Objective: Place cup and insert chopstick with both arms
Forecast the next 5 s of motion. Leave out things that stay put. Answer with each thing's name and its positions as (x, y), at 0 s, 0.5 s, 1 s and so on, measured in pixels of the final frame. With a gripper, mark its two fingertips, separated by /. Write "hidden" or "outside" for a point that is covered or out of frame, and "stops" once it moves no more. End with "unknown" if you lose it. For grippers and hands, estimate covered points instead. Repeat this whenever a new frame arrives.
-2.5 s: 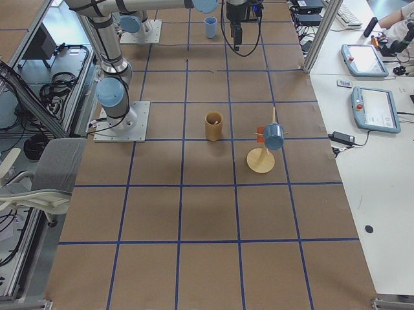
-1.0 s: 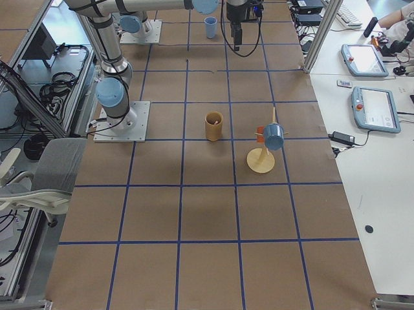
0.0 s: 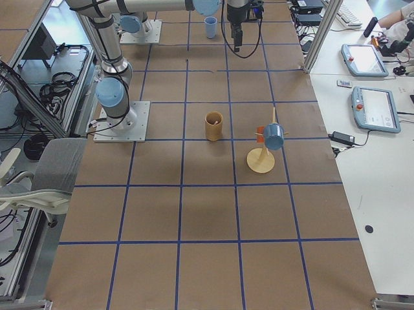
light blue cup: (210, 27) (210, 27) (210, 27) (210, 27) (210, 27) (210, 27) (211, 29) (213, 34) (215, 39) hidden hidden
robot's left gripper: outside outside outside (219, 3)/(219, 11) (213, 14)/(213, 22) (212, 22)/(211, 29) (212, 25)/(212, 29) (217, 25)/(217, 25) (217, 38)/(217, 39) (217, 56)/(217, 57) (218, 61)/(218, 62)
robot's right gripper: (234, 39)/(237, 52) (234, 37)/(236, 51) (234, 37)/(237, 51) (234, 38)/(237, 51) (234, 38)/(237, 51) (234, 38)/(237, 51) (234, 40)/(237, 53) (232, 63)/(238, 77) (221, 89)/(231, 104) (212, 110)/(225, 125) (209, 114)/(220, 128)

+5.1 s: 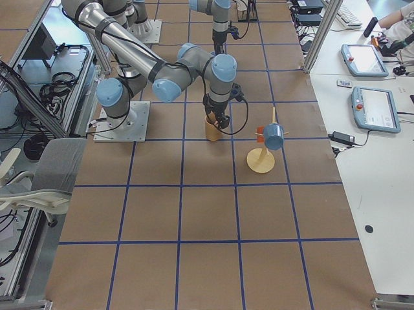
pink chopstick: hidden hidden hidden hidden (221, 115) (224, 91) (224, 69) (222, 50) (219, 42) (216, 44) (213, 47)
robot's left gripper: (218, 60)/(219, 62) (226, 42)/(229, 50) (227, 14)/(229, 22) outside/(210, 1) outside outside stops
robot's right gripper: (209, 114)/(219, 128) (209, 118)/(215, 128) (210, 122)/(212, 124) (209, 120)/(210, 122) (208, 110)/(209, 112) (211, 86)/(212, 88) (218, 47)/(219, 49) (215, 29)/(215, 30) (207, 27)/(207, 28) (205, 29)/(205, 30) (207, 33)/(207, 34)

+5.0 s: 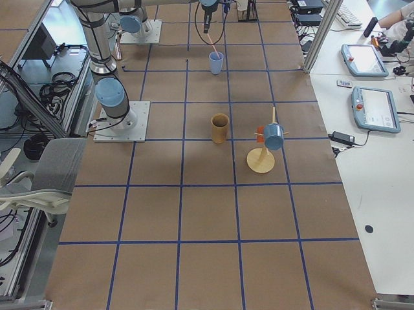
pink chopstick: (213, 46) (214, 51) (213, 53) (211, 53) stops
robot's right gripper: (207, 32)/(207, 34) (208, 37)/(208, 38) (213, 36)/(213, 41) (232, 27)/(232, 39) (240, 39)/(243, 52) (237, 44)/(239, 58) stops

